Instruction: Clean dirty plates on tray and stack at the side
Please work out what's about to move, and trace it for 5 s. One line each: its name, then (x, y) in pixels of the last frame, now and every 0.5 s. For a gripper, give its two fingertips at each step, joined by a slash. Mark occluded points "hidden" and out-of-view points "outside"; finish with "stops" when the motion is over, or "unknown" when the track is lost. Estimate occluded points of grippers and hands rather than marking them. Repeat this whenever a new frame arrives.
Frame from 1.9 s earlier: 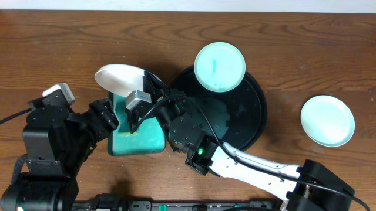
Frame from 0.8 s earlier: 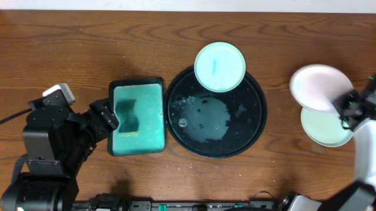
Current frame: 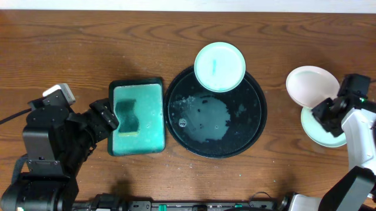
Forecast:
white plate: (313, 87) (313, 87) (327, 122) stops
mint green plate: (220, 67) (220, 67) (220, 67) (220, 67) (219, 71) (216, 107) (221, 117) (222, 119) stops
green sponge: (127, 117) (127, 117) (127, 117) (127, 117) (127, 117) (127, 117) (127, 117) (127, 117) (126, 117) (130, 107) (184, 103)
robot's left gripper: (83, 115)/(108, 101) (83, 115)/(108, 101) (83, 115)/(108, 101) (83, 115)/(108, 101) (83, 115)/(108, 101) (83, 115)/(108, 101) (83, 113)/(108, 99) (103, 121)/(125, 111) (127, 119)/(129, 119) (130, 106)/(132, 105) (194, 97)/(195, 97)
robot's right gripper: (321, 120)/(323, 123) (319, 94)/(319, 94) (341, 113)/(342, 115) (244, 57)/(258, 55) (238, 62)/(240, 62) (238, 96)/(238, 96) (242, 109)/(247, 110) (245, 112)/(251, 112) (249, 116)/(255, 116) (243, 116)/(252, 117) (243, 121)/(243, 121)

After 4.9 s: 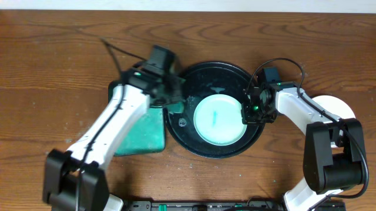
mint green plate: (220, 120) (219, 121) (218, 121) (218, 121) (218, 121) (217, 120) (216, 120) (216, 120) (216, 119) (212, 116) (190, 109)
green sponge: (175, 100) (218, 118) (216, 116) (220, 119) (216, 124) (202, 115) (212, 121) (212, 127) (166, 104) (140, 116) (129, 121)
robot's left gripper: (177, 96)/(179, 95) (223, 119)/(224, 119) (195, 117)/(197, 116) (229, 120)/(231, 119) (226, 133)/(228, 133) (194, 116)/(195, 116) (229, 123)/(231, 123) (219, 136)/(221, 136) (146, 93)/(148, 92) (121, 121)/(134, 117) (101, 105)/(124, 94)
robot's right gripper: (243, 121)/(243, 121) (242, 121)/(242, 121) (241, 121)/(241, 121) (241, 121)/(241, 121) (241, 121)/(241, 121) (240, 122)/(240, 122) (240, 122)/(240, 122) (240, 122)/(240, 122) (240, 116)/(240, 116) (239, 114)/(239, 114) (208, 74)/(208, 74)

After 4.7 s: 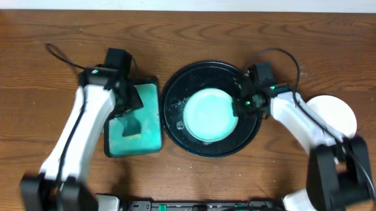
mint green plate: (211, 115) (176, 105) (142, 95) (122, 87) (122, 86) stops
robot's left gripper: (115, 112)/(134, 105) (90, 110)/(116, 98) (84, 116)/(110, 104) stops
robot's right gripper: (233, 106)/(233, 106) (175, 67)/(175, 67) (144, 80)/(144, 80) (148, 71)/(148, 71) stops

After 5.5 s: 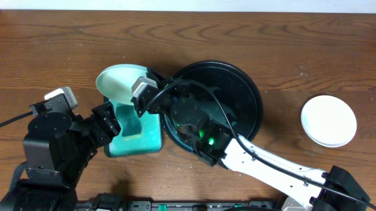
mint green plate: (125, 85) (125, 84) (145, 73) (166, 77) (187, 80) (226, 91) (277, 106) (329, 121) stops
robot's right gripper: (149, 70)/(149, 70) (151, 69)/(151, 69) (173, 61)/(173, 61) (186, 62)/(186, 62) (203, 68)/(203, 68) (273, 87)/(273, 87) (357, 133)/(357, 134) (319, 103)/(325, 112) (222, 90)/(242, 85) (242, 95)/(269, 81) (251, 137)/(281, 125)

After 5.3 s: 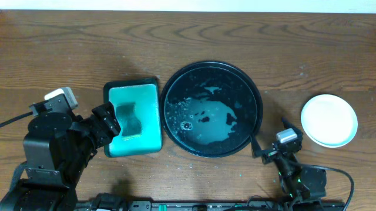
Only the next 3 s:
robot's left gripper: (84, 117)/(111, 104) (84, 117)/(111, 104) (73, 108)/(99, 94) (80, 120)/(101, 111) (90, 124)/(111, 117) (100, 124)/(120, 118) (100, 123)/(120, 118)

